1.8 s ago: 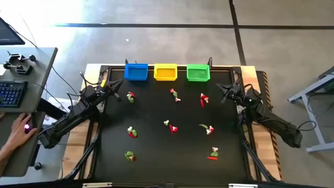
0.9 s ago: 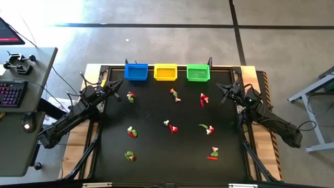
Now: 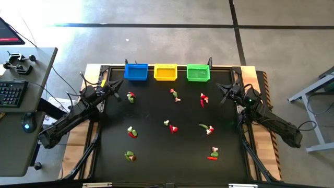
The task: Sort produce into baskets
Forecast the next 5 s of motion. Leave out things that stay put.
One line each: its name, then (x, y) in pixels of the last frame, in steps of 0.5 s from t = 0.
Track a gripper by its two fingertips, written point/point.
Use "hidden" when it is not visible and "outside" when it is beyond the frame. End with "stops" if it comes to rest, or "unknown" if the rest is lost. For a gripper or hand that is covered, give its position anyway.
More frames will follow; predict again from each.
left gripper: (122, 79)/(123, 80) (122, 79)/(123, 80) (122, 79)/(123, 80) (122, 79)/(123, 80) (126, 83)/(126, 85) (134, 101)/(134, 102) (141, 110)/(140, 111) (147, 114)/(146, 116) (157, 116)/(156, 118) (164, 117)/(162, 121) (167, 119)/(164, 124)

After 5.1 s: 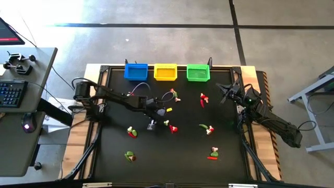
small toy broccoli: (166, 123) (166, 123) (167, 115) hidden hidden hidden hidden hidden hidden hidden hidden
left gripper: (167, 120)/(164, 124) (166, 122)/(164, 124) (167, 114)/(165, 116) (155, 87)/(153, 89) (142, 75)/(141, 77) (141, 74)/(139, 75) (140, 75)/(138, 76) (141, 74)/(137, 76) (142, 73)/(138, 76) (143, 73)/(139, 76) (146, 83)/(142, 87)

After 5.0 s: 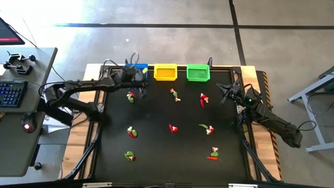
small toy broccoli: (129, 96) hidden hidden hidden hidden hidden hidden hidden hidden (134, 73) (134, 73)
left gripper: (146, 83)/(142, 87) (140, 93)/(136, 97) (132, 94)/(128, 97) (131, 94)/(128, 97) (130, 94)/(128, 96) (131, 91)/(129, 93) (134, 80)/(131, 82) (134, 75)/(132, 76) (134, 72)/(131, 74) (134, 74)/(130, 77) (133, 86)/(129, 89)

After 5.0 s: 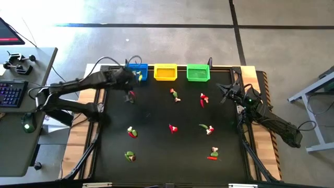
left gripper: (133, 86)/(129, 89) (130, 110)/(126, 113) (130, 126)/(125, 129) (132, 130)/(127, 132) (133, 129)/(128, 131) (133, 128)/(127, 130) (132, 128)/(128, 130) (131, 128)/(129, 129) (133, 125)/(131, 127) (135, 118)/(133, 119) (136, 92)/(133, 93)

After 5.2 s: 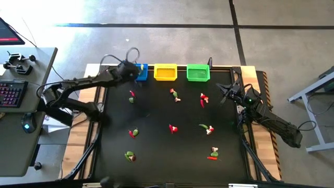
small toy broccoli: (177, 100) (177, 100) (177, 100) (177, 100) (177, 100) (177, 100) (177, 100) (177, 100) (177, 100) (174, 100) (170, 101)
left gripper: (136, 79)/(134, 81) (136, 73)/(134, 74) (141, 73)/(138, 76) (147, 79)/(145, 83) (149, 88)/(148, 91) (148, 97)/(148, 99) (149, 97)/(148, 99) (149, 97)/(148, 99) (149, 97)/(149, 99) (148, 95)/(148, 97) (147, 91)/(147, 92)
right gripper: (217, 83)/(216, 85) (217, 83)/(216, 85) (217, 83)/(216, 85) (217, 83)/(216, 84) (215, 85)/(214, 87) (210, 90)/(209, 92) (203, 93)/(201, 99) (189, 95)/(187, 101) (180, 96)/(178, 102) (175, 98)/(174, 102) (170, 100)/(170, 102)

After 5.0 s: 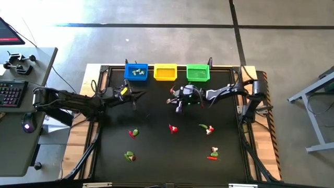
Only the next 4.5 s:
small toy broccoli: (170, 101) (149, 86) (142, 74) (141, 72) hidden hidden hidden (144, 77) stops
left gripper: (147, 91)/(147, 92) (145, 89)/(145, 91) (139, 81)/(139, 82) (135, 80)/(136, 82) stops
right gripper: (170, 100)/(170, 102) (149, 85)/(149, 87) (143, 73)/(142, 75) (141, 70)/(140, 73) (142, 70)/(140, 75) (147, 73)/(145, 77) (152, 75)/(150, 79) (157, 79)/(155, 83) (164, 84)/(162, 88) (171, 89)/(169, 93)

